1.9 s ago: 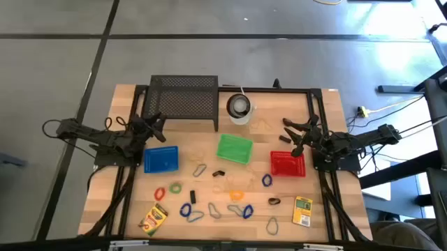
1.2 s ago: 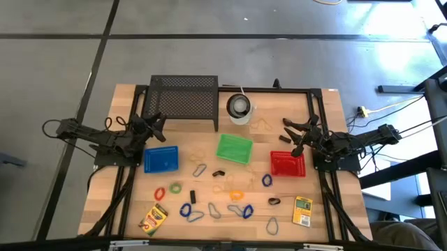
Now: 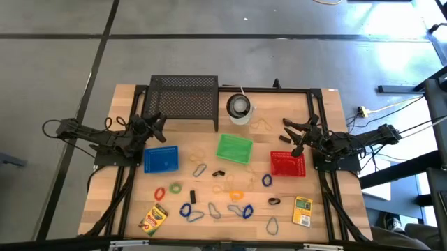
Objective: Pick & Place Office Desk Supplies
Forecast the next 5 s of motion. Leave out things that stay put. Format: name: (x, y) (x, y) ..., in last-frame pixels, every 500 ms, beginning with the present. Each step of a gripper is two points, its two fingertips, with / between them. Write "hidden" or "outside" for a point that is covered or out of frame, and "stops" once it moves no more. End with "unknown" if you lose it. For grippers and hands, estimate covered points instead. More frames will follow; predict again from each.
robot's left gripper: (162, 113)/(167, 117) (168, 116)/(171, 122) (174, 121)/(176, 128) (205, 140)/(207, 148) (205, 155)/(206, 162) (203, 165)/(203, 172) (203, 169)/(203, 176) (201, 168)/(201, 176) (202, 168)/(201, 173) (203, 169)/(203, 169) (222, 162)/(222, 162)

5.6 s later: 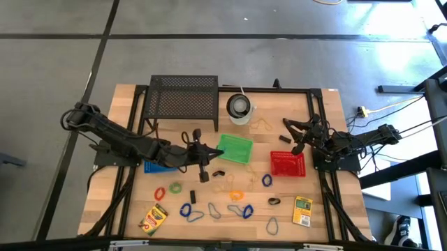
gray-blue rubber band: (221, 149) (203, 151) hidden hidden hidden hidden hidden (160, 158) stops
robot's left gripper: (224, 152)/(224, 152) (202, 155)/(202, 155) (166, 159)/(166, 159) (162, 162)/(163, 163) (162, 161)/(164, 164) (190, 148)/(192, 151) (196, 154)/(198, 162) (194, 156)/(195, 163) (193, 155)/(194, 161) (195, 156)/(195, 158) (205, 156)/(205, 156)

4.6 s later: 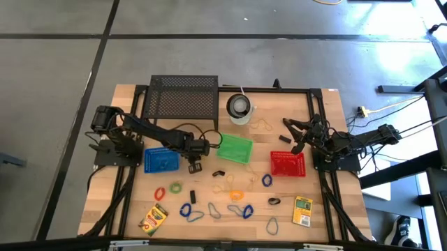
tan rubber band: (198, 158) hidden (232, 163) (230, 163) (195, 141) hidden hidden hidden hidden (159, 158) (159, 158)
robot's left gripper: (197, 157)/(197, 157) (210, 156)/(210, 156) (229, 162)/(229, 162) (226, 161)/(226, 161) (191, 154)/(191, 154) (165, 155)/(165, 155) (161, 155)/(162, 156) (162, 153)/(166, 157) (183, 180)/(183, 185) (176, 192)/(175, 198) (171, 190)/(169, 194)
robot's right gripper: (287, 124)/(289, 120) (287, 124)/(289, 120) (286, 125)/(289, 121) (295, 115)/(299, 112) (295, 114)/(300, 111) (293, 116)/(297, 113) (292, 117)/(296, 114) (289, 121)/(292, 117) stops

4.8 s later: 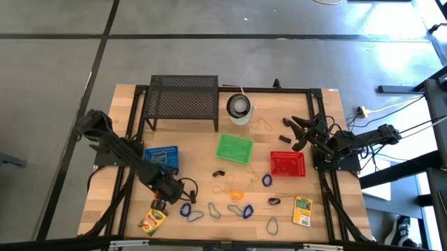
green hair tie: hidden hidden (207, 176) (233, 170) (243, 159) (234, 141) (233, 148) stops
robot's left gripper: (172, 191)/(170, 195) (175, 191)/(174, 191) (207, 177)/(207, 177) (232, 171)/(232, 171) (242, 160)/(242, 161) (230, 141)/(230, 142) (231, 147)/(231, 147) (231, 143)/(232, 149) (227, 136)/(229, 142) (224, 139)/(226, 145) (222, 144)/(224, 150)
robot's right gripper: (289, 121)/(292, 117) (289, 121)/(292, 117) (289, 121)/(292, 117) (289, 121)/(292, 117) (289, 121)/(292, 117) (289, 121)/(292, 117) (290, 119)/(293, 116) (288, 120)/(291, 117) (285, 120)/(287, 116) (277, 169)/(277, 164) (300, 196)/(302, 191)

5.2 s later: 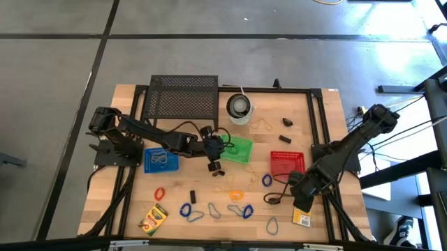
yellow crayon box with barcode: (302, 211) (302, 211) (302, 211) (302, 211) (301, 211) (301, 210) (300, 211) (274, 193) (261, 168) (271, 156) (275, 155)
robot's right gripper: (304, 200)/(307, 195) (301, 196)/(303, 191) (302, 197)/(304, 192) (302, 201)/(304, 196) (303, 200)/(303, 198) (304, 198)/(305, 196) (305, 198)/(305, 198) (283, 191)/(283, 191) (275, 162)/(275, 162) (273, 145)/(273, 145) (268, 163)/(268, 163)

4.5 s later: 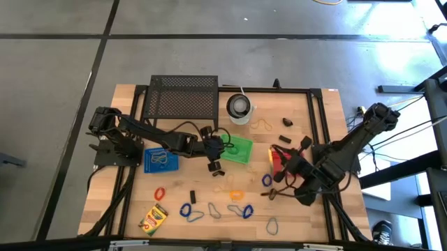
yellow crayon box with barcode: (271, 156) (275, 155) (280, 154) (284, 153) (289, 157) (294, 162) (298, 166) stops
red plastic basket: (288, 164) (291, 165) (295, 166) (299, 167) (299, 167) (300, 166) (299, 166) (294, 165) stops
robot's right gripper: (273, 145)/(273, 145) (268, 163)/(268, 163) (287, 160)/(287, 159) (292, 153)/(293, 153) (301, 160)/(301, 159) (311, 162)/(312, 162) (303, 164)/(303, 164) (298, 163)/(299, 163) (299, 166)/(302, 163) (300, 165)/(305, 160) (304, 164)/(309, 160)

